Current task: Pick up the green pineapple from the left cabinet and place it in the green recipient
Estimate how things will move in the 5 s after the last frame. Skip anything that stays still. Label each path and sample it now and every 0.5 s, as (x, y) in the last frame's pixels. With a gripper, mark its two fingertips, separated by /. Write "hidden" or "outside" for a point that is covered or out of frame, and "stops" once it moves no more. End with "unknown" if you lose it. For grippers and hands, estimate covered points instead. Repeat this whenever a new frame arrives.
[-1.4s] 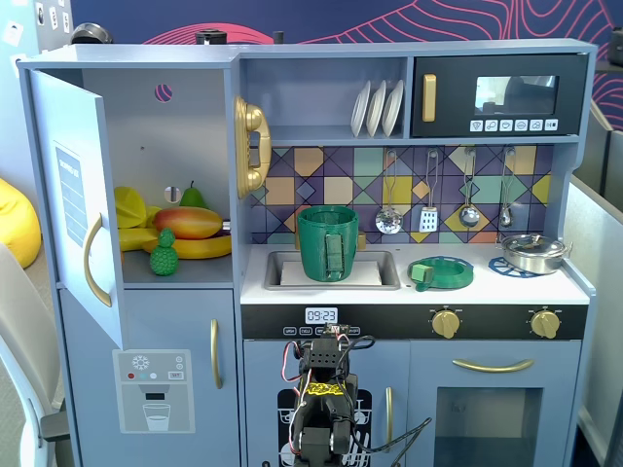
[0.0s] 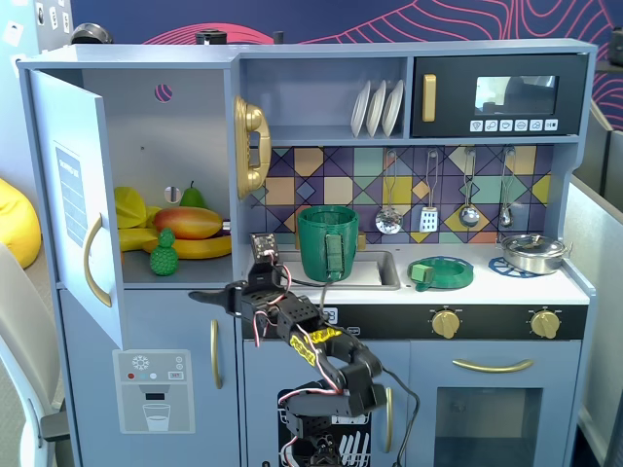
green toy pineapple: (164, 254) (164, 254) (164, 254) (164, 254) (164, 254) (169, 252) (197, 246) hidden hidden hidden hidden
gripper: (230, 274)/(231, 312) (206, 255)/(206, 298) (193, 249)/(197, 290) (185, 242)/(190, 281) (172, 242)/(176, 278) (169, 240)/(171, 249) (191, 235)/(198, 240) (263, 202)/(269, 208) (314, 173)/(317, 181) (331, 179)/(332, 187) (335, 175)/(337, 200)

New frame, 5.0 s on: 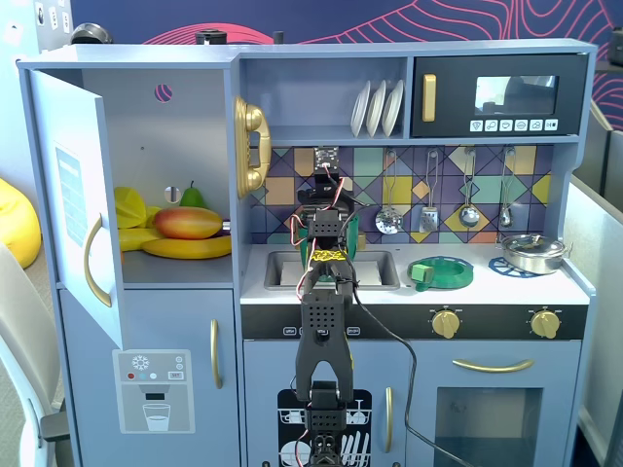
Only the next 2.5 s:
gripper: (335, 175)/(337, 200) (330, 184)/(332, 212) (335, 264)/(336, 292) (335, 378)/(334, 395) (334, 417)/(331, 433) (333, 418)/(330, 434)

